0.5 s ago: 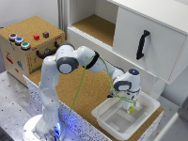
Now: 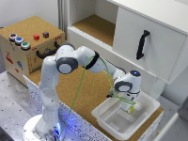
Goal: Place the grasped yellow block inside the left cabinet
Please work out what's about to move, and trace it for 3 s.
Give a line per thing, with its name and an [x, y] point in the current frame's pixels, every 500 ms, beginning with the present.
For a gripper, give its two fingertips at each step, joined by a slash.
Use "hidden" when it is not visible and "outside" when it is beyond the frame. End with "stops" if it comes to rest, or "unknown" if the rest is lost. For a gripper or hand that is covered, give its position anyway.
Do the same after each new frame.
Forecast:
yellow block: [131, 110] hidden hidden hidden hidden [95, 47] [86, 37]
gripper: [131, 109]/[134, 105] [136, 100]/[138, 97] [135, 88]/[136, 85] [125, 76]/[125, 73] [111, 59]/[109, 56] [96, 46]/[93, 44] [88, 35]/[84, 33]

